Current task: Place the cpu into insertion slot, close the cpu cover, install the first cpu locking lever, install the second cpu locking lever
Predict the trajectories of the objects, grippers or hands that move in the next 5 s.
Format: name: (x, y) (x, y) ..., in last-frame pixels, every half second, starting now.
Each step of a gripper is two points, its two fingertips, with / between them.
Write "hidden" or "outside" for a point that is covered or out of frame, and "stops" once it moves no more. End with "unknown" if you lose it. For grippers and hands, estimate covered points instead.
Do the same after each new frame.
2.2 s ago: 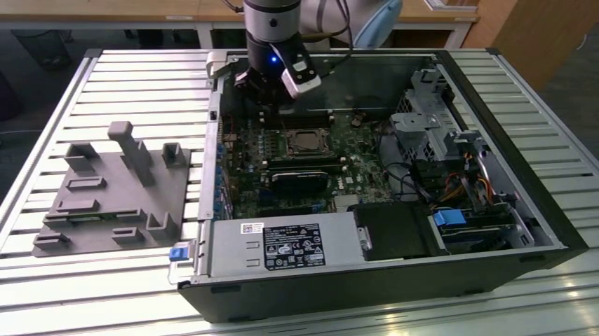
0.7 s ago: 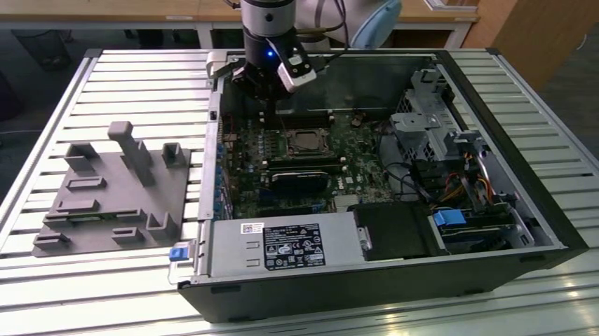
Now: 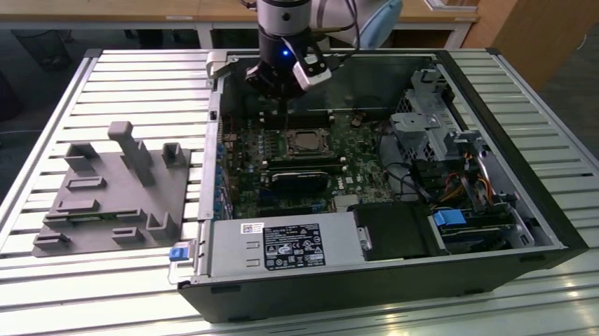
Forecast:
metal CPU locking lever: (286, 118) (297, 122) (301, 123) stops
gripper: (287, 128)/(286, 129) (298, 127)/(297, 127) (301, 126)/(300, 127) (303, 129)/(302, 129) (303, 131)/(302, 131) (306, 131)/(305, 132) (310, 132)/(308, 132) (311, 133)/(310, 133) (313, 133)/(311, 133) stops

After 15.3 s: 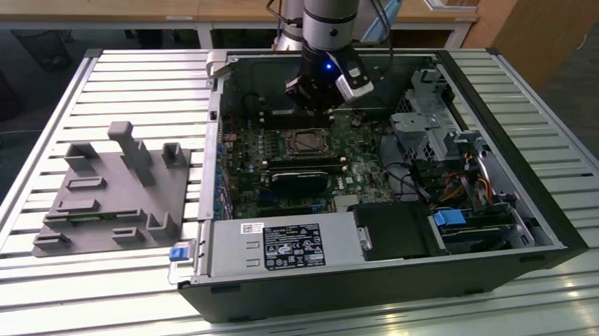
gripper: (322, 139)/(321, 139) (322, 138)/(321, 138) (324, 143)/(322, 143) (325, 150)/(324, 150) (326, 154)/(325, 154) (327, 156)/(326, 157) (327, 157)/(326, 157) (327, 161)/(326, 161) (323, 162)/(322, 162) (320, 164)/(318, 165) (311, 166)/(309, 166)

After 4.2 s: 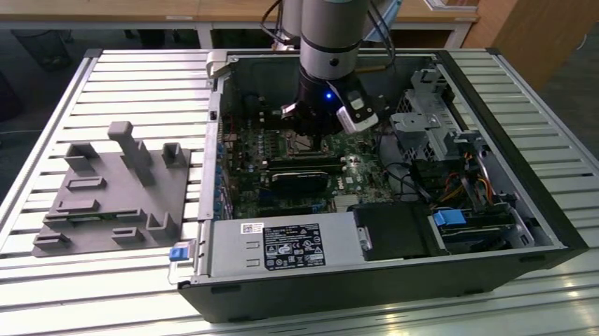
gripper: (322, 163)/(321, 164) (315, 165)/(314, 165) (310, 167)/(309, 167) (309, 168)/(308, 168) (305, 169)/(304, 170) (303, 171)/(301, 171) (302, 174)/(301, 174) (300, 176)/(298, 176) stops

